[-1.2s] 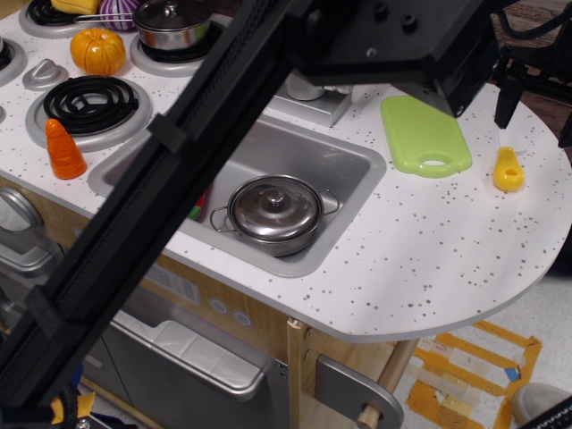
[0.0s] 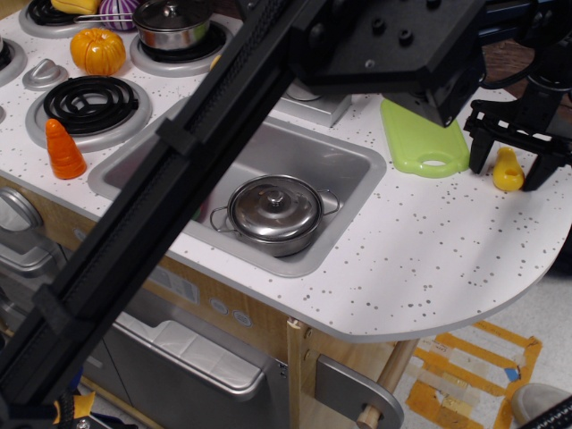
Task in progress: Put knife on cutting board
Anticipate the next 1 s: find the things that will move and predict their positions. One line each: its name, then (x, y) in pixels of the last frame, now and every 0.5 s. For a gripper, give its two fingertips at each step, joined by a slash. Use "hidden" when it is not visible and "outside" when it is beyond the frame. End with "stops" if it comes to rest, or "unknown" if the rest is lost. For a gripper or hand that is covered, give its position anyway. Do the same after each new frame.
yellow-handled toy knife: (510, 154) (513, 134) (524, 73)
black robot gripper: (475, 172)/(527, 189) (487, 155)/(531, 168) (497, 91)/(539, 105)

